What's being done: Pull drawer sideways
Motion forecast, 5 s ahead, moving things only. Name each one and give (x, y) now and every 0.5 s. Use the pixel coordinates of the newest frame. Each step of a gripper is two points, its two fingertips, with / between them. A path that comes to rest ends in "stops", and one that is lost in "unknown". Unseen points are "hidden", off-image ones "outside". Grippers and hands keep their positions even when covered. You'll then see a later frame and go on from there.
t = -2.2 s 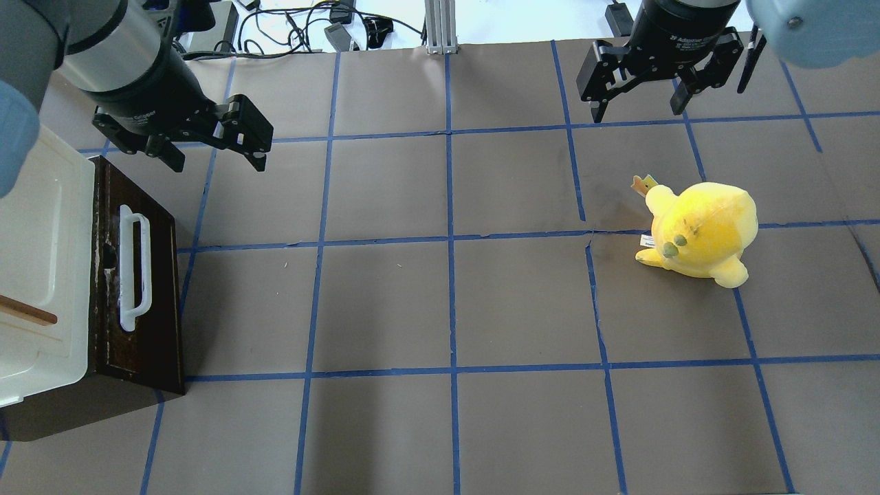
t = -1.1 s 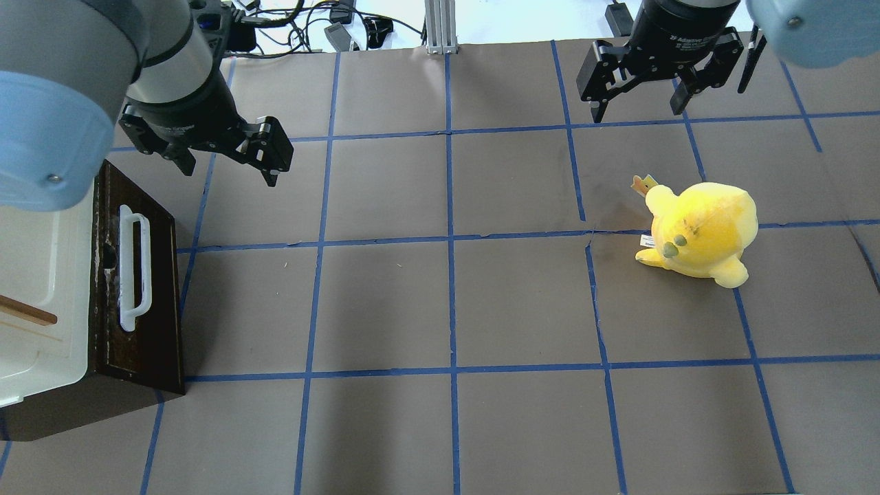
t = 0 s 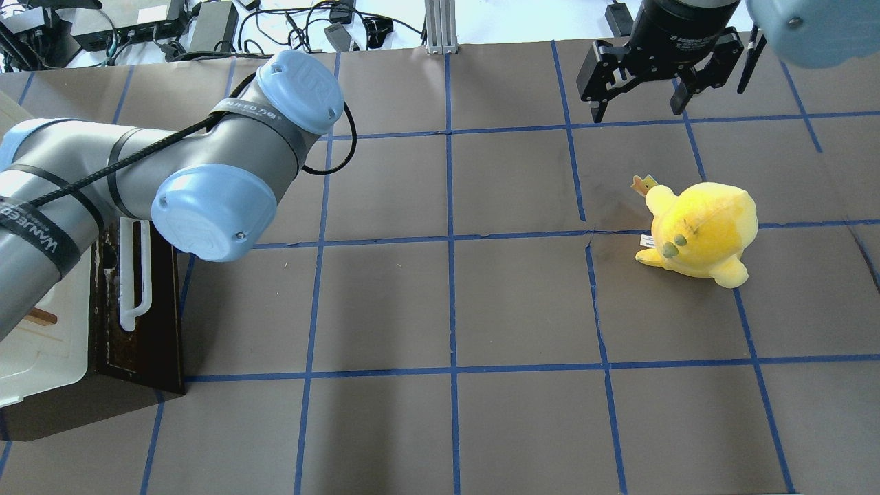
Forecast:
robot's left gripper: (146, 206)/(206, 246) (127, 203)/(186, 244) (95, 184)/(156, 225) (106, 204)/(165, 236) (129, 216)/(181, 247) (140, 219)/(188, 250) (141, 235)/(188, 261) (129, 242)/(177, 266) (121, 237)/(165, 262) (121, 240)/(162, 265) (116, 241)/(154, 264)

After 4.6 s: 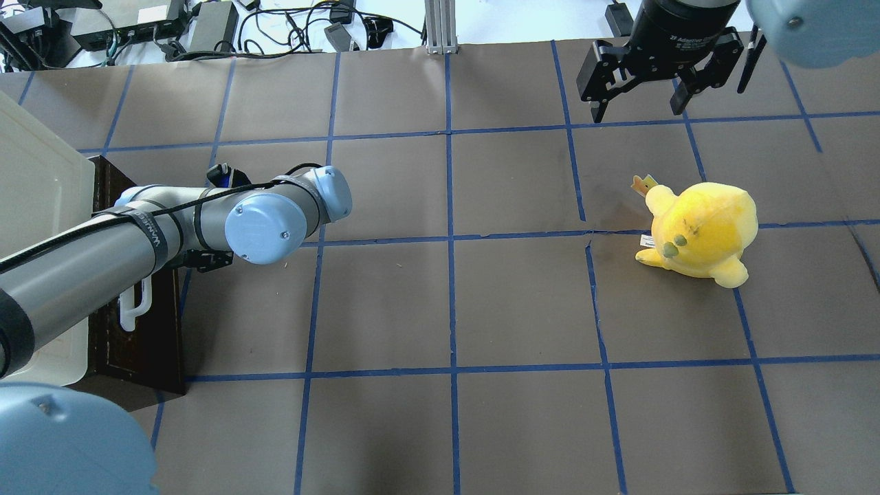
brown drawer with white handle: (93, 272) (93, 272) (93, 272) (93, 272) (93, 272) (93, 272) (93, 272) (93, 272) (93, 272) (100, 272) (112, 272)
robot's left gripper: (121, 240)/(161, 264) (116, 241)/(154, 265) (117, 244)/(149, 265) (120, 249)/(146, 265) (122, 252)/(145, 266) (124, 254)/(141, 265) (126, 256)/(139, 264) (128, 257)/(138, 263) (129, 257)/(139, 263) (133, 255)/(143, 261) (145, 251)/(155, 258)

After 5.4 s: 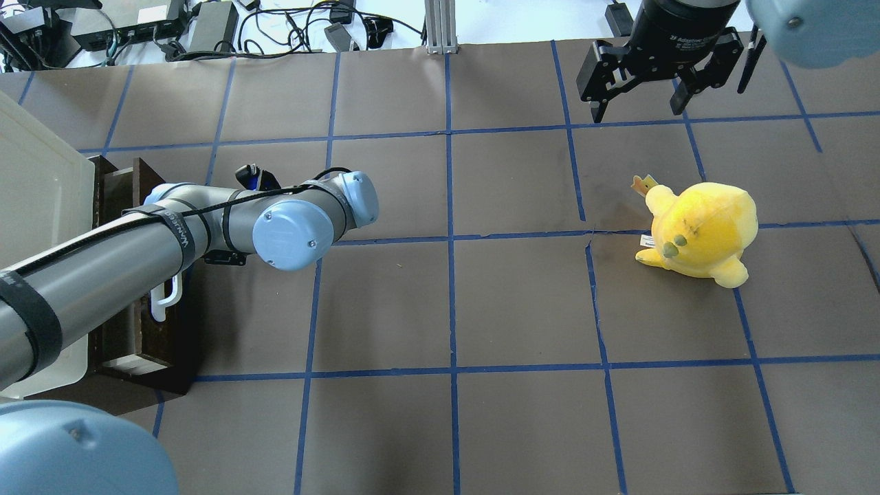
brown drawer with white handle: (122, 271) (130, 270) (138, 269) (145, 267) stops
robot's left gripper: (160, 248)/(170, 254) (175, 245)/(184, 251) (181, 247)/(191, 253) (185, 245)/(195, 250) (190, 240)/(200, 246) (190, 240)/(205, 249) (191, 229)/(227, 252) (234, 221)/(278, 244) (251, 200)/(303, 220) (209, 175)/(266, 181) (191, 159)/(249, 157)

